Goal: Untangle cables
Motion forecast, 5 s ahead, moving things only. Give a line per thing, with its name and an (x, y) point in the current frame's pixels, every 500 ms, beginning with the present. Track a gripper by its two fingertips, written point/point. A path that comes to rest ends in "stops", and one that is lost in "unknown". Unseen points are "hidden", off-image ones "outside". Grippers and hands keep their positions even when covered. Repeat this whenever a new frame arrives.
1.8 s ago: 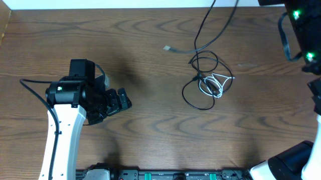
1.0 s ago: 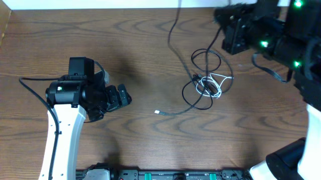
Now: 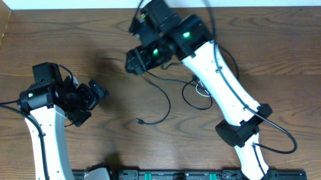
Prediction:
long black cable: (176, 80) (167, 80) stops
robot's left gripper: (90, 111)/(107, 92) (96, 113)/(115, 96) (129, 98)/(150, 87) (154, 90)/(170, 76) (166, 82)/(180, 69) (159, 83)/(171, 72) (149, 78)/(159, 72) (156, 71)/(167, 72) (165, 79)/(174, 86) (170, 74)/(179, 82) (172, 78)/(181, 86)
robot's right gripper: (126, 71)/(144, 63) (160, 64)/(187, 54) (172, 59)/(201, 50) (168, 62)/(197, 53) (168, 70)/(196, 61) (169, 70)/(198, 60) (170, 70)/(198, 60) (173, 67)/(202, 58) stops

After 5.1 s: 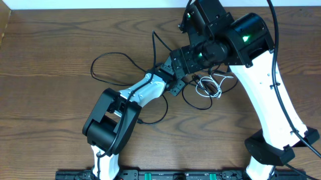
robot's left gripper: (173, 78)/(180, 85) (167, 75)/(173, 80) (169, 77)/(171, 79) (168, 74)/(169, 75) (162, 50)/(171, 56) (128, 54)/(141, 54) (80, 82)/(100, 68) stops
robot's right gripper: (173, 67)/(202, 58) (173, 67)/(202, 58) (173, 67)/(202, 58) (173, 67)/(202, 58) (174, 66)/(203, 57) (173, 64)/(202, 56) (164, 57)/(185, 39) (170, 79)/(181, 60) (169, 83)/(182, 65) (169, 74)/(183, 59) (170, 88)/(179, 75)

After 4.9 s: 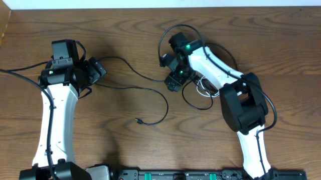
long black cable: (165, 80) (165, 80) (165, 77) (162, 72) stops
short black cable: (199, 91) (199, 91) (199, 91) (198, 89) (196, 87) (196, 88) (196, 89) (196, 89) (196, 89) (196, 87) (206, 33)
coiled white cable: (211, 84) (211, 84) (211, 84) (204, 78) (200, 75) (199, 76) (198, 78) (198, 78) (198, 78) (198, 78) (214, 19)
robot's right gripper: (169, 89)/(181, 74) (172, 86)/(178, 77) (176, 80)/(176, 80) (170, 47)/(170, 47) outside (192, 37)/(211, 22) (190, 78)/(206, 66) (201, 77)/(211, 71) (198, 83)/(205, 79) (202, 84)/(202, 84) (216, 19)/(216, 19)

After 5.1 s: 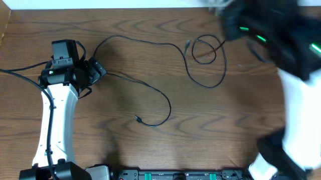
long black cable: (162, 71) (162, 71) (162, 71) (162, 71) (162, 71) (162, 71) (162, 71) (162, 71) (162, 71) (159, 71) (149, 70)
short black cable: (208, 20) (269, 41) (290, 57) (271, 72) (261, 80) stops
coiled white cable: (218, 4) hidden (294, 57) (282, 62) (273, 65) stops
robot's right gripper: (239, 5)/(239, 5) (308, 5)/(308, 5) (313, 31)/(313, 31) (281, 36)/(310, 47) (254, 36)/(282, 48) (216, 58)/(241, 63) (189, 73)/(212, 70) (180, 48)/(202, 43) (174, 66)/(190, 61) (175, 64)/(175, 64) (128, 40)/(138, 39)

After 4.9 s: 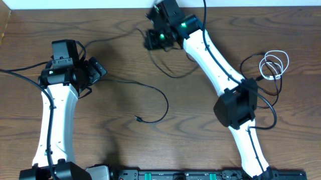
long black cable: (149, 69) (149, 73) (149, 73) (149, 73) (149, 73) (149, 73) (149, 73) (149, 73) (149, 73) (149, 73) (139, 70)
robot's left gripper: (79, 84)/(99, 69) (79, 84)/(99, 69) (79, 84)/(99, 69) (79, 84)/(99, 69) (90, 81)/(108, 65) (127, 68)/(151, 58) (137, 54)/(162, 50) (146, 55)/(167, 52) (151, 57)/(165, 55) (158, 59)/(159, 58) (135, 39)/(136, 39)
robot's right gripper: (141, 43)/(142, 43) (134, 49)/(158, 47) (225, 32)/(254, 38) (264, 29)/(295, 38) stops

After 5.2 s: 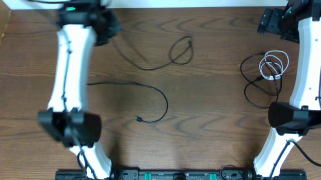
long black cable: (133, 69) (88, 84) (75, 95) (89, 87) (89, 87) (89, 87) (89, 87) (89, 87) (89, 87) (89, 82) (71, 69)
robot's left gripper: (106, 31)/(107, 31) (20, 55)/(21, 54) outside (20, 101)/(33, 78) (54, 86)/(74, 69) (100, 85)/(122, 80) (109, 81)/(131, 80) (106, 79)/(123, 82) (107, 83)/(124, 88) (115, 86)/(116, 86) (67, 64)/(68, 64)

